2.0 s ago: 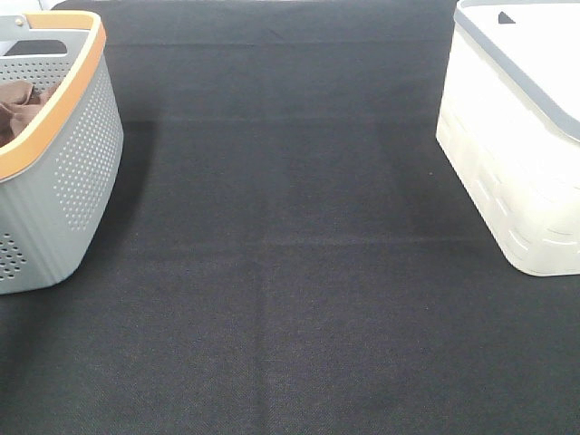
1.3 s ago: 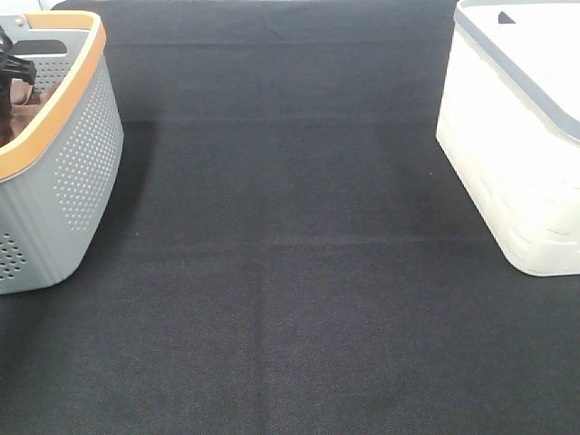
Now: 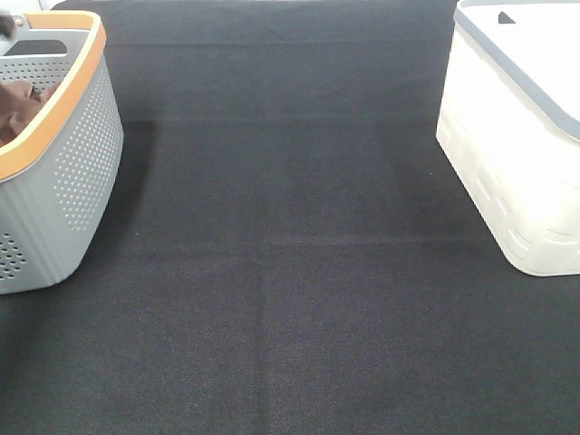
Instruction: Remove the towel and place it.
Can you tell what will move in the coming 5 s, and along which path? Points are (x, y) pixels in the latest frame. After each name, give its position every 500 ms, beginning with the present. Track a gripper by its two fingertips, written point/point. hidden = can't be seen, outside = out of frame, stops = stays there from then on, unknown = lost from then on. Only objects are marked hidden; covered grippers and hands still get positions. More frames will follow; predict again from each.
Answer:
brown towel: (7, 115) (6, 102) (17, 71) (65, 44) (235, 73) (321, 81) (317, 89) (340, 89) (380, 82) (364, 72) (297, 84)
right gripper: outside outside outside outside outside (224, 24)/(241, 4) (177, 42)/(201, 15) (214, 53)/(231, 31) (307, 61)/(309, 50) (353, 88)/(353, 81) (359, 89)/(359, 81)

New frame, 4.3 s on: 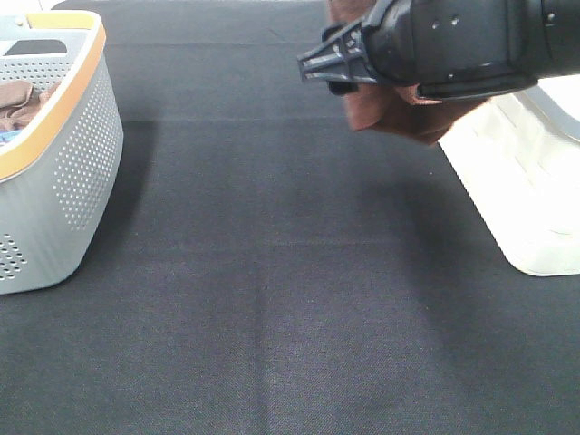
brown towel: (402, 63) (294, 86) (303, 78) (312, 67) (308, 72) (302, 52) (296, 53) (293, 98) (296, 145) (299, 191) (291, 220)
left gripper: outside outside outside outside outside outside (183, 27)/(189, 27) (178, 91)/(186, 91) (179, 164)/(187, 164) (180, 236)/(188, 237) (155, 250)/(192, 263)
right gripper: (353, 83)/(353, 76) (353, 95)/(353, 88) (373, 76)/(373, 69) (405, 34)/(405, 28) outside outside (391, 29)/(391, 23) (390, 89)/(390, 82) (399, 165)/(399, 158) (407, 241)/(407, 233) (395, 259)/(397, 251)

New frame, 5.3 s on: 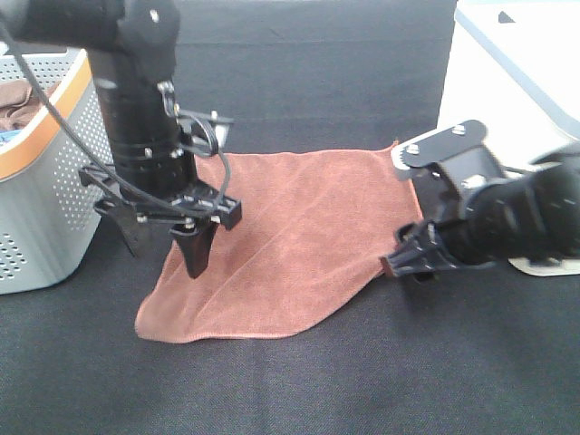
left gripper: (137, 256)/(195, 277) (129, 216)/(191, 235) (104, 157)/(173, 175) outside outside outside outside outside outside outside outside
right gripper: (386, 268)/(390, 260) (390, 260)/(385, 239) (355, 319)/(346, 292) (441, 377)/(430, 350) (569, 399)/(553, 372) outside outside outside outside outside outside

